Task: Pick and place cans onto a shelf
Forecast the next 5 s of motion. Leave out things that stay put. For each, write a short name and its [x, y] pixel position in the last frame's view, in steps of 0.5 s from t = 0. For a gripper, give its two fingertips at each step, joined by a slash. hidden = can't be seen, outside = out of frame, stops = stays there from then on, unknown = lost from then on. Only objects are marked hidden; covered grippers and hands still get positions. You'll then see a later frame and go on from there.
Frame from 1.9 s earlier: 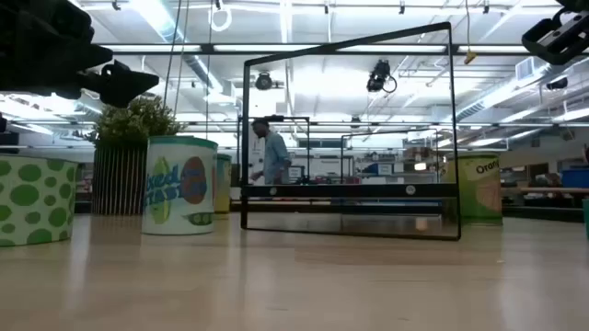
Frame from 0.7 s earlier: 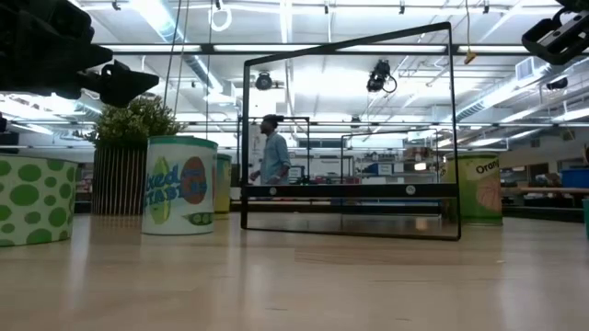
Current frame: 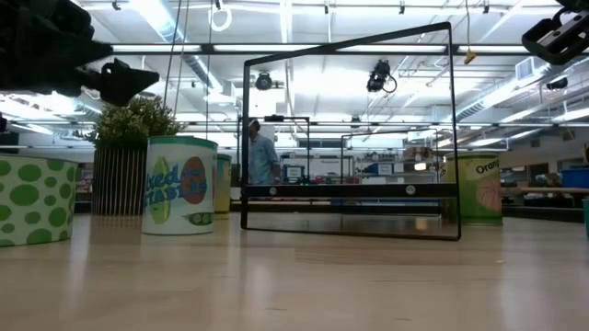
robot's left gripper: [158, 77]/[113, 47] [157, 55]/outside [159, 55]/outside [162, 58]/[128, 7] [165, 49]/outside [187, 54]/[171, 14] [193, 68]/[182, 30] [192, 73]/[179, 31] [187, 96]/[186, 68] [199, 107]/[205, 95] [208, 117]/[215, 111]
robot's right gripper: outside outside outside [460, 25]/[459, 27] [459, 23]/[458, 25] [462, 10]/[462, 11] [434, 24]/[434, 25] [417, 16]/[417, 17] [404, 46]/[404, 47] [404, 25]/[402, 30] [399, 25]/[395, 28]

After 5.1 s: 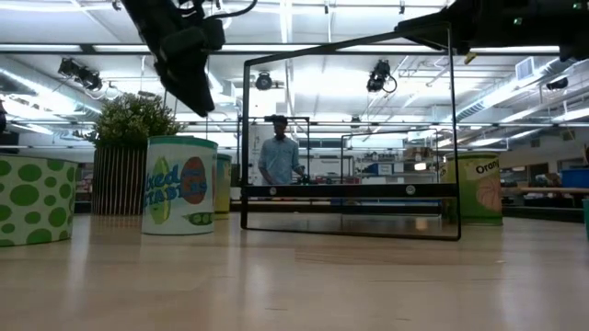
teal and yellow can: [211, 184] [211, 184] [211, 184] [212, 184] [220, 185] [228, 185] [239, 175] [275, 154] [329, 140] [341, 153] [349, 159]
robot's left gripper: [206, 116]/[213, 110] [172, 123]/[173, 124] [182, 142]/[180, 143] [187, 174]/[184, 177] [209, 170]/[212, 169] [220, 181]/[231, 178] [223, 178]/[237, 176] [277, 134]/[288, 126] [334, 132]/[336, 126] [343, 150]/[337, 145] [350, 147]/[348, 150]
robot's right gripper: [398, 28]/[394, 31] [397, 31]/[394, 34] [399, 26]/[393, 32] [397, 29]/[392, 34] [397, 29]/[392, 34] [397, 30]/[392, 35] [397, 30]/[392, 35] [396, 32]/[392, 36] [407, 55]/[408, 55] [412, 63]/[412, 64] [412, 61]/[411, 63]

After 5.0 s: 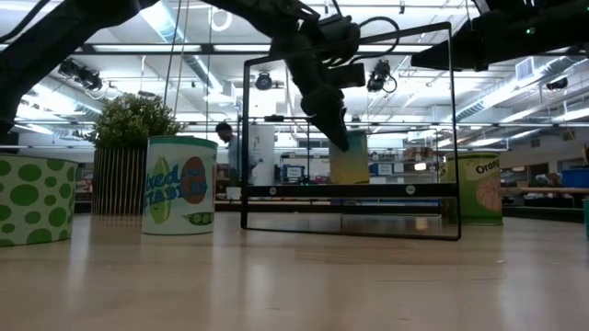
teal and yellow can: [349, 159] [356, 161] [357, 164] [358, 166] stops
robot's left gripper: [350, 147]/[348, 150] [350, 144]/[347, 152] [336, 140]/[334, 153] [361, 136]/[356, 157] [354, 130]/[355, 152] [355, 120]/[361, 134] [347, 101]/[356, 106] [311, 61]/[324, 55] [269, 46]/[277, 35] [238, 49]/[240, 33] [229, 58]/[231, 33]
robot's right gripper: [412, 61]/[411, 63] [412, 61]/[411, 64] [412, 63]/[411, 65] [412, 62]/[411, 65] [412, 62]/[411, 65] [414, 76]/[415, 77] [417, 88]/[418, 90] [414, 86]/[417, 90] [418, 107]/[422, 113] [495, 111]/[497, 121] [521, 167]/[526, 167]

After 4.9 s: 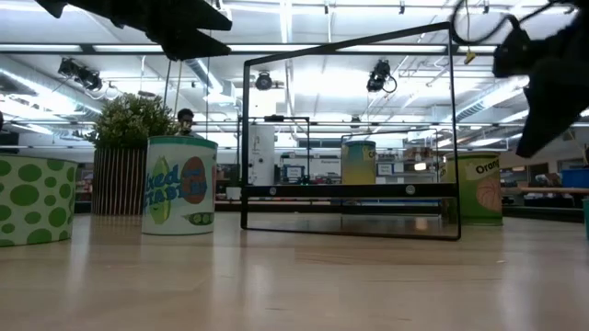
green can with orange label: [473, 187] [473, 187] [470, 187] [470, 186] [468, 186] [465, 179] [435, 150] [412, 141] [410, 161] [410, 166] [411, 166]
robot's right gripper: [522, 157]/[526, 156] [501, 192]/[511, 189] [471, 186]/[484, 186] [468, 182]/[471, 181] [467, 182]/[464, 180] [464, 179]/[463, 177] [434, 122]/[438, 125] [407, 136]/[415, 137] [401, 154]/[409, 156] [401, 154]/[410, 156] [401, 150]/[407, 148]

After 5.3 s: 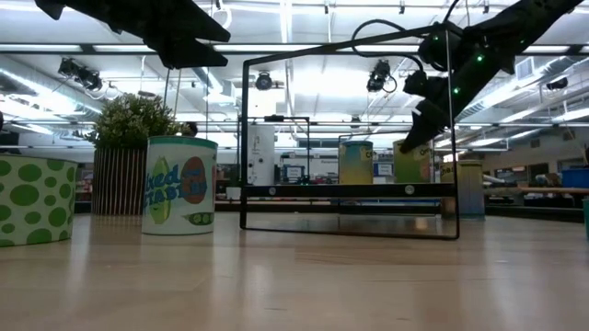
robot's left gripper: [228, 62]/[230, 37] [228, 62]/[230, 37] [228, 62]/[230, 37] [228, 62]/[230, 37] [227, 63]/[229, 39] [227, 64]/[229, 40] [227, 64]/[229, 39] [225, 67]/[228, 42] [225, 68]/[228, 42] [225, 68]/[228, 42] [223, 73]/[226, 48]
robot's right gripper: [401, 150]/[407, 147] [377, 120]/[383, 118] [339, 131]/[345, 121] [330, 149]/[334, 138] [346, 153]/[351, 143] [353, 156]/[361, 146] [354, 144]/[363, 135] [383, 110]/[392, 104] [432, 146]/[438, 132] [427, 153]/[432, 136] [447, 140]/[454, 135]

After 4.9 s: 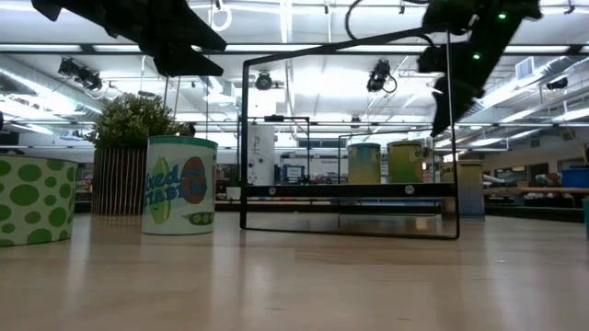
yellow and lavender can: [462, 188] [462, 188] [462, 188] [462, 188] [462, 188] [463, 182] [457, 150] [411, 137] [402, 158] stops
robot's right gripper: [433, 136]/[441, 131] [469, 147]/[471, 147] [472, 140]/[475, 137] [483, 165]/[476, 161] [468, 180]/[457, 177] [472, 180]/[463, 178] [460, 138]/[458, 138] [411, 132]/[411, 135] [405, 147]/[409, 151] [393, 145]/[398, 145] [371, 121]/[371, 118]

